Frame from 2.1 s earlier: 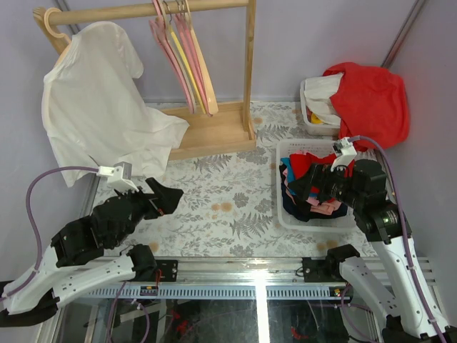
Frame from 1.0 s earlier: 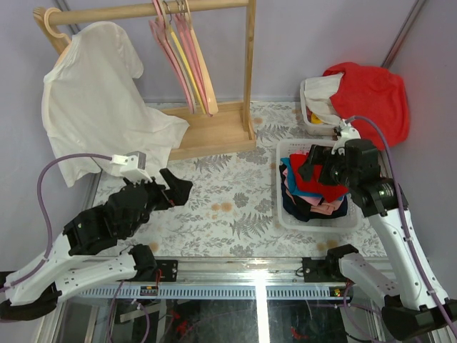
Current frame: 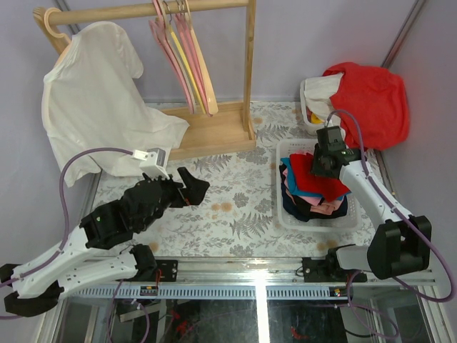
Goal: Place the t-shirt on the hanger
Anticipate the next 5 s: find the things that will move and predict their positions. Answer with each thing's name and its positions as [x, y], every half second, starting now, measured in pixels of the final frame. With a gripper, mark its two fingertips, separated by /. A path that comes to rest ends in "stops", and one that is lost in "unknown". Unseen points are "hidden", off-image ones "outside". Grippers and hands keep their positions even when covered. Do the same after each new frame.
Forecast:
red t-shirt: [318, 176] [309, 174] [298, 172] [292, 174] [293, 179] [293, 179] [293, 181] [289, 179] [254, 170] [225, 166] [223, 175]
robot's left gripper: [185, 184]/[209, 183] [185, 185]/[209, 184] [199, 179]/[221, 180] [234, 163]/[249, 168] [259, 161]/[268, 165] [269, 164]/[273, 166] [276, 169]/[277, 169] [261, 162]/[261, 162] [224, 133]/[224, 133] [167, 89]/[167, 89] [178, 117]/[178, 117]
robot's right gripper: [315, 172]/[324, 174] [320, 162]/[320, 162] [291, 141]/[291, 141] [284, 161]/[284, 161] [281, 167]/[281, 167] [281, 167]/[281, 167] [280, 167]/[280, 167] [282, 169]/[282, 169] [283, 154]/[283, 154] [248, 109]/[248, 109] [275, 152]/[275, 152]

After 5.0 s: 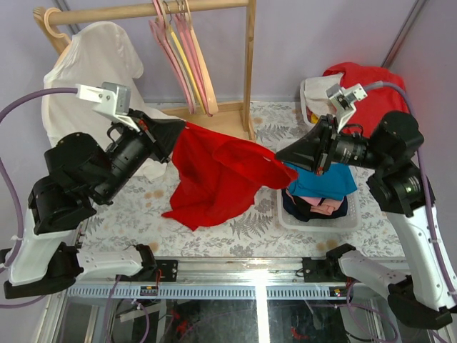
red t-shirt: [223, 176] [241, 203] [268, 213] [268, 219] [271, 228] [271, 229] [272, 229] [272, 228] [273, 230] [272, 229] [270, 226]
robot's left gripper: [181, 118]/[181, 118] [160, 110]/[160, 110] [197, 147]/[211, 154] [222, 192]/[238, 209] [253, 196]/[262, 216] [265, 208]/[267, 222] [250, 211]/[250, 211] [244, 199]/[251, 217] [259, 209]/[264, 227] [267, 215]/[269, 225] [254, 212]/[254, 212]
robot's right gripper: [276, 154]/[276, 154] [279, 163]/[279, 163] [282, 171]/[282, 171] [285, 183]/[285, 183] [292, 198]/[292, 198] [291, 199]/[291, 199] [291, 197]/[291, 197] [289, 195]/[289, 195] [292, 199]/[292, 199] stops

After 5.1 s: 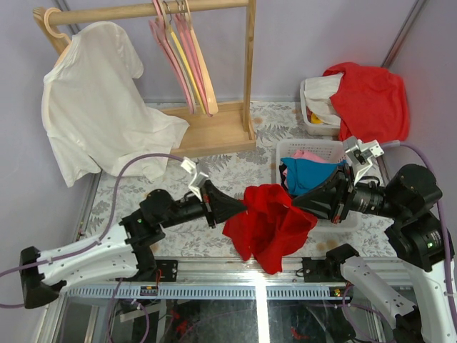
red t-shirt: [270, 225] [248, 203] [217, 182] [221, 179] [231, 179] [245, 186] [255, 195] [245, 184] [238, 182] [254, 209] [257, 216]
robot's left gripper: [248, 205]/[248, 205] [207, 154]/[207, 154] [154, 106]/[154, 106] [195, 108]/[195, 108] [175, 104]/[175, 104] [260, 104]/[260, 104] [256, 125]/[256, 125] [229, 109]/[229, 109] [174, 78]/[174, 78] [251, 134]/[251, 134] [254, 135]/[265, 135]
robot's right gripper: [292, 199]/[292, 199] [286, 183]/[286, 183] [286, 149]/[286, 149] [288, 157]/[288, 157] [283, 166]/[283, 166] [290, 159]/[290, 159] [312, 167]/[312, 167] [288, 164]/[288, 164] [298, 155]/[298, 155] [297, 171]/[297, 171] [303, 180]/[303, 180]

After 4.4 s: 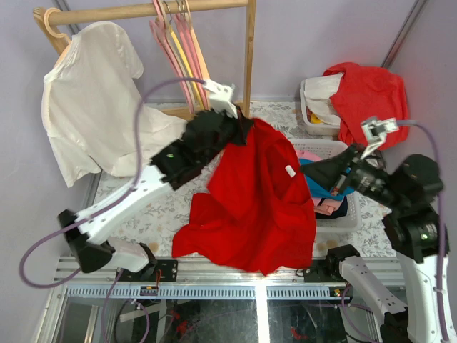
red t-shirt: [253, 208] [256, 215] [259, 221] [260, 223] [260, 223] [260, 223] [259, 223] [250, 217] [237, 204] [226, 183] [231, 183]
bunch of pink, yellow and peach hangers: [184, 61] [184, 61] [184, 61] [182, 61] [179, 61] stops
robot's left gripper: [249, 118]/[249, 118] [254, 137]/[261, 137] [246, 131]/[261, 130] [262, 167]/[278, 167] [266, 184]/[281, 185] [272, 180]/[283, 181] [268, 184]/[270, 184] [262, 170]/[262, 170] [240, 142]/[240, 142] [227, 122]/[227, 122] [219, 125]/[219, 125]
robot's right gripper: [300, 164]/[300, 164] [302, 181]/[302, 181] [304, 178]/[304, 178] [303, 178]/[303, 178] [301, 178]/[301, 178] [300, 178]/[300, 178] [300, 178]/[300, 178] [296, 178]/[296, 178] [282, 160]/[282, 160] [281, 146]/[281, 146] [275, 148]/[275, 148]

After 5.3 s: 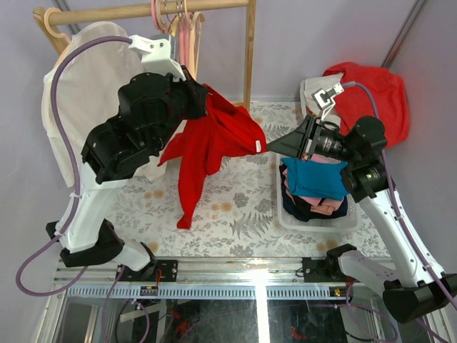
red t-shirt: [213, 141] [238, 204] stops
robot's left gripper: [203, 86]/[203, 86] [257, 174]/[257, 174] [260, 170]/[264, 171] [269, 168]/[283, 172] [270, 166]/[284, 172] [266, 173]/[279, 180] [266, 163]/[278, 169] [270, 164]/[281, 171] [276, 163]/[287, 170] [278, 162]/[288, 169] [271, 171]/[280, 177]
robot's right gripper: [266, 146]/[266, 146] [297, 163]/[297, 163] [304, 174]/[304, 174] [304, 194]/[304, 194] [300, 205]/[300, 205] [300, 200]/[300, 200] [299, 196]/[299, 196] [299, 195]/[299, 195] [298, 194]/[298, 194] stops

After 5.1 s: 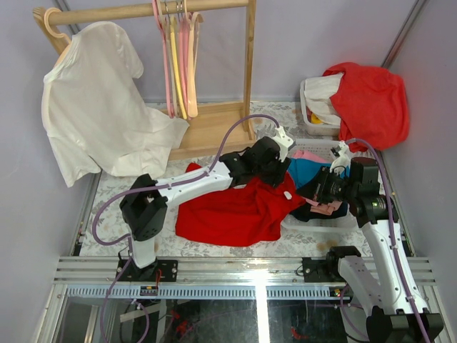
red t-shirt: [237, 207] [237, 205] [238, 203] [234, 201] [230, 199] [229, 198] [228, 196] [226, 194] [225, 193] [219, 183] [208, 164]
robot's left gripper: [272, 171]/[280, 177] [275, 172]/[275, 172] [264, 146]/[264, 146] [245, 140]/[245, 140] [243, 140]/[243, 140] [241, 138]/[241, 138] [236, 135]/[236, 135] [236, 135]/[236, 135] [233, 136]/[233, 136] [192, 117]/[192, 117] [165, 104]/[165, 104]
robot's right gripper: [296, 191]/[296, 191] [295, 186]/[295, 186] [288, 178]/[288, 178] [273, 170]/[277, 171] [275, 178]/[284, 179] [264, 183]/[274, 184] [261, 171]/[272, 173] [255, 170]/[266, 172] [252, 179]/[254, 179] [257, 136]/[257, 136] [250, 160]/[250, 160]

